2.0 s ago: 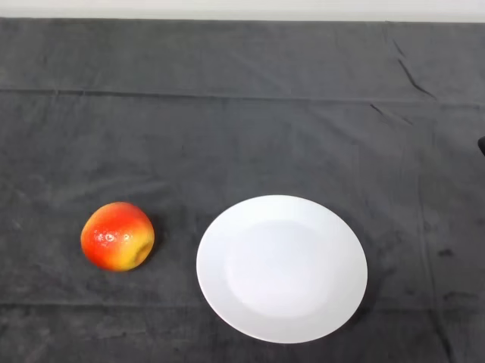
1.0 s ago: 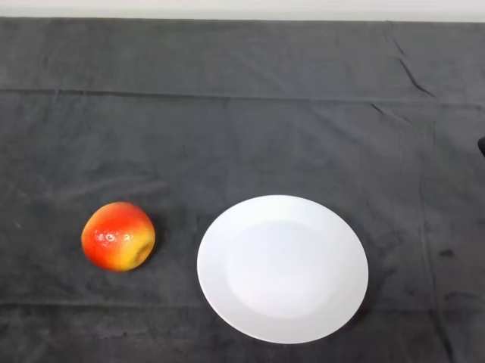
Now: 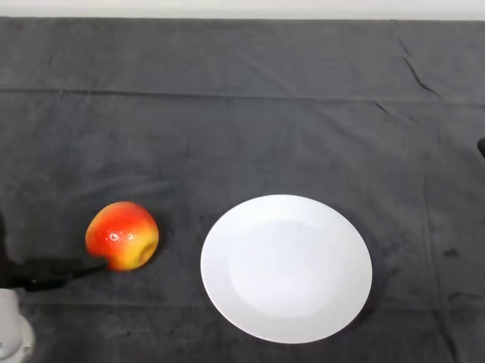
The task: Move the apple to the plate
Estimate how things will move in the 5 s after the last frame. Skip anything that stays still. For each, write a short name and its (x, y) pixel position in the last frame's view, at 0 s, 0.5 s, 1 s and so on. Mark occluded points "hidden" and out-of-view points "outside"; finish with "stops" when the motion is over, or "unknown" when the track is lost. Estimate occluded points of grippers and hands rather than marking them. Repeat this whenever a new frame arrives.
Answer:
red and yellow apple: (122, 235) (122, 235) (122, 235) (122, 235) (133, 202) (221, 200) (285, 235) (305, 236) (303, 246) (305, 245) (309, 245)
robot's left hand: (29, 210) (89, 202) (124, 216) (146, 221) (158, 185) (250, 187) (319, 232) (338, 236) (325, 221) (273, 183) (141, 152)

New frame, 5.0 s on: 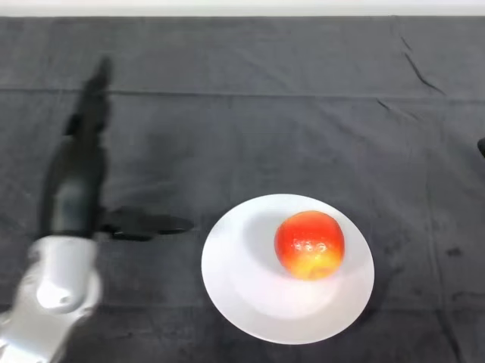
robot's left hand: (141, 152) outside outside outside outside outside outside outside outside outside outside

